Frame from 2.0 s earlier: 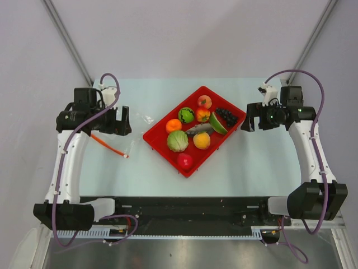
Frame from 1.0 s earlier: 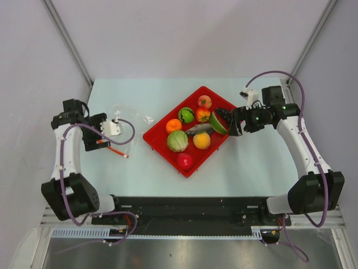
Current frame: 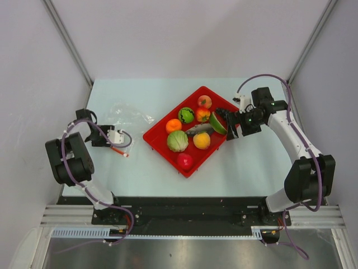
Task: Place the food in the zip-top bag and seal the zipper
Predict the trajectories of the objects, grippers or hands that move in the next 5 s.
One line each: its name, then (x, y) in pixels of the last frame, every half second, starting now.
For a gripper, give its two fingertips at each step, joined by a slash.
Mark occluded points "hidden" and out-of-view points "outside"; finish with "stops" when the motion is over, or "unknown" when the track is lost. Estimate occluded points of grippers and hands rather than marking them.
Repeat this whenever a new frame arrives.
clear zip-top bag with orange zipper: (121, 128) (121, 126) (112, 120) (118, 113) (108, 118) (110, 123) (118, 129) (126, 133) (124, 131) (131, 130) (134, 132)
robot's left gripper: (105, 133)/(105, 143) (107, 138)/(107, 138) (100, 123)/(100, 123) (114, 118)/(114, 118) (107, 120)/(107, 120) (113, 127)/(113, 127) (107, 129)/(109, 128) (108, 127)/(122, 124) (113, 133)/(113, 133) (116, 128)/(116, 128) (126, 132)/(126, 132)
robot's right gripper: (227, 139)/(242, 135) (235, 135)/(250, 131) (229, 118)/(243, 113) (170, 104)/(179, 100) (116, 113)/(124, 108) (109, 122)/(116, 118) (127, 128)/(127, 128) (125, 127)/(125, 127) (133, 125)/(133, 125) (151, 122)/(151, 122) (152, 124)/(161, 117)

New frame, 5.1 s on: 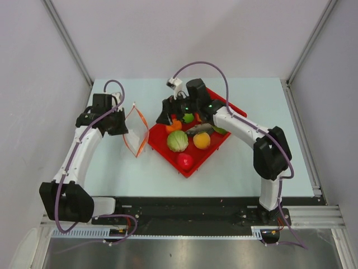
clear zip-top bag with orange zipper: (134, 132) (135, 133) (134, 133) (134, 133) (134, 134) (133, 136) (131, 137) (131, 136) (131, 140) (132, 144) (140, 143)
pale green cabbage: (177, 141) (178, 141) (179, 141) (179, 137) (174, 118) (143, 114) (133, 131) (135, 129) (139, 133) (141, 140) (135, 156)
robot's left gripper: (127, 131)/(127, 131) (129, 132)/(129, 132) (129, 131)/(130, 131) (131, 132)/(131, 132) (133, 132)/(133, 132) (138, 132)/(138, 132) (135, 136)/(135, 136) stops
robot's right gripper: (157, 122)/(166, 113) (172, 139)/(182, 126) (173, 144)/(182, 130) (180, 138)/(180, 137) (173, 109)/(174, 107) (141, 118)/(142, 116) (134, 128)/(136, 127) (135, 127)/(137, 126) (146, 127)/(150, 124) (140, 145)/(141, 137) (144, 135)/(149, 115)

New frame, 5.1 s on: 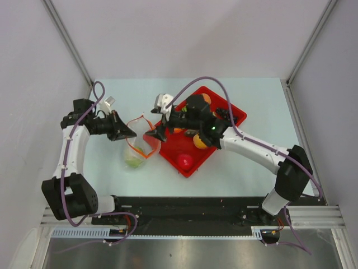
clear zip-top bag with orange zipper: (140, 142) (139, 140) (139, 138) (139, 136) (139, 136) (139, 135) (139, 135) (139, 135) (140, 135) stops
pale green cabbage: (134, 157) (132, 157) (136, 155) (140, 153) stops
orange: (176, 126) hidden hidden (176, 126) (176, 126) (176, 126) (176, 126) (175, 123) (168, 109) (152, 114) (145, 129)
robot's left gripper: (136, 135)/(136, 135) (136, 133)/(136, 133) (123, 138)/(129, 136) (119, 132)/(124, 131) (124, 132)/(124, 132) (126, 130)/(126, 130) (126, 129)/(126, 129) (126, 130)/(126, 130) (127, 131)/(127, 131) stops
robot's right gripper: (146, 132)/(151, 112) (155, 140)/(161, 135) (158, 131)/(158, 131) (156, 128)/(156, 128) (159, 126)/(164, 123) (172, 127)/(179, 115) (171, 137)/(175, 121) (174, 132)/(176, 122) (167, 117)/(172, 107) (141, 124)/(147, 120) (133, 135)/(144, 131)

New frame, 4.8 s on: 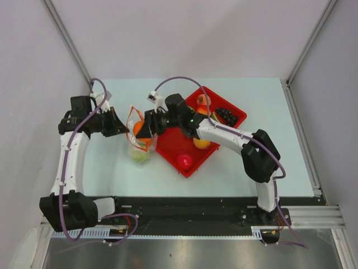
orange: (143, 131) (147, 127) (147, 127) (145, 129) (136, 135) (132, 136) stops
small round striped watermelon: (187, 114) hidden (187, 114) (187, 114) (187, 114) (187, 114) (187, 117) (187, 120) (184, 116) (153, 106) (141, 119)
robot's right gripper: (137, 136)/(143, 134) (137, 128)/(148, 123) (146, 116)/(155, 113) (154, 128)/(158, 126) (155, 127)/(155, 127) (173, 116)/(185, 107) (178, 120)/(189, 109) (180, 125)/(190, 113) (181, 123)/(190, 113) (150, 112)/(156, 101) (134, 137)/(140, 128)

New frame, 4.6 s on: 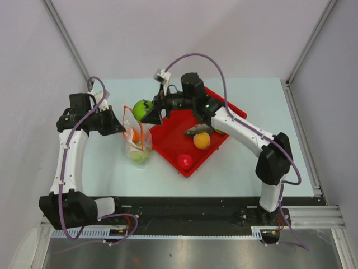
orange: (131, 136) (131, 138) (131, 140) (129, 141) stops
small round striped watermelon: (144, 111) (140, 122) (137, 132) (135, 133) stops
robot's right gripper: (142, 120)/(147, 109) (136, 136)/(143, 126) (129, 138)/(141, 125) (144, 113)/(156, 101) (152, 122)/(159, 116) (133, 136)/(140, 123) (144, 144)/(151, 128) (157, 131)/(162, 124) (158, 120)/(169, 109) (131, 123)/(142, 109) (138, 115)/(147, 105)

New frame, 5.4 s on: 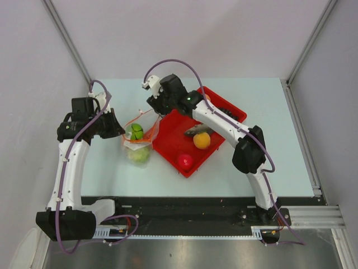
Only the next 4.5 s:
watermelon slice with green rind: hidden (218, 124) (218, 124) (218, 124) (218, 124) (216, 121) (201, 104) (179, 88) (161, 106) (148, 126)
robot's left gripper: (124, 131)/(124, 131) (126, 131)/(126, 131) (135, 128)/(135, 128) (136, 125)/(136, 125) stops
robot's right gripper: (157, 111)/(163, 103) (165, 111)/(169, 98) (160, 105)/(166, 90) (185, 102)/(194, 93) (205, 124)/(216, 116) (213, 128)/(223, 120) (214, 121)/(216, 120) (180, 93)/(182, 92) (147, 125)/(147, 124) (151, 129)/(152, 129)

